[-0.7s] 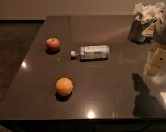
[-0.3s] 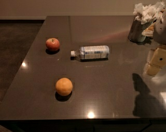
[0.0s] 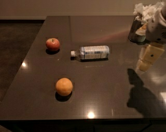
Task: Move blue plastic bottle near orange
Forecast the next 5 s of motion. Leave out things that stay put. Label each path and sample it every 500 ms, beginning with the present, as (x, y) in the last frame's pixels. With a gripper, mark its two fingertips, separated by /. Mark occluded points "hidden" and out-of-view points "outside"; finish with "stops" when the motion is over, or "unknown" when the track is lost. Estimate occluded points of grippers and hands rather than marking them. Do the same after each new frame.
plastic water bottle with blue label: (92, 53) (92, 53) (92, 53) (92, 53) (92, 53) (92, 53) (91, 53) (88, 55) (84, 59) (81, 65) (80, 70)
robot gripper: (139, 72)/(142, 53) (124, 67)/(127, 50) (116, 65)/(118, 49) (110, 65)/(112, 50) (105, 66)/(106, 50) (103, 63)/(103, 51) (101, 59)/(102, 51) (100, 61)/(101, 52) (98, 67)/(99, 56) (95, 73)/(96, 62) (94, 78)/(95, 67)

